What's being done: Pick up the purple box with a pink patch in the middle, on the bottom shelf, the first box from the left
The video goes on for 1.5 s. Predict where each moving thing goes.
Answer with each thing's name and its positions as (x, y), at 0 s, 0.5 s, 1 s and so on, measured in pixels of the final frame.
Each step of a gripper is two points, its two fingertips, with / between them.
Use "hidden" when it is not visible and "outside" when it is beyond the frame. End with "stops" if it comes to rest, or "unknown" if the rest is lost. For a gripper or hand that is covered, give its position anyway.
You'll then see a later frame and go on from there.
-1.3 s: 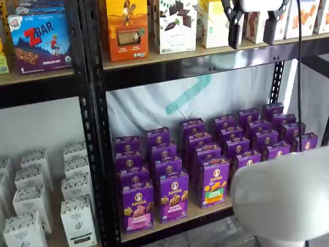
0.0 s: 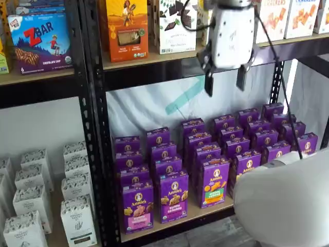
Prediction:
robot gripper: (210, 97)/(242, 91) (199, 139)/(227, 134) (183, 179)/(209, 173) (167, 199)/(192, 192)

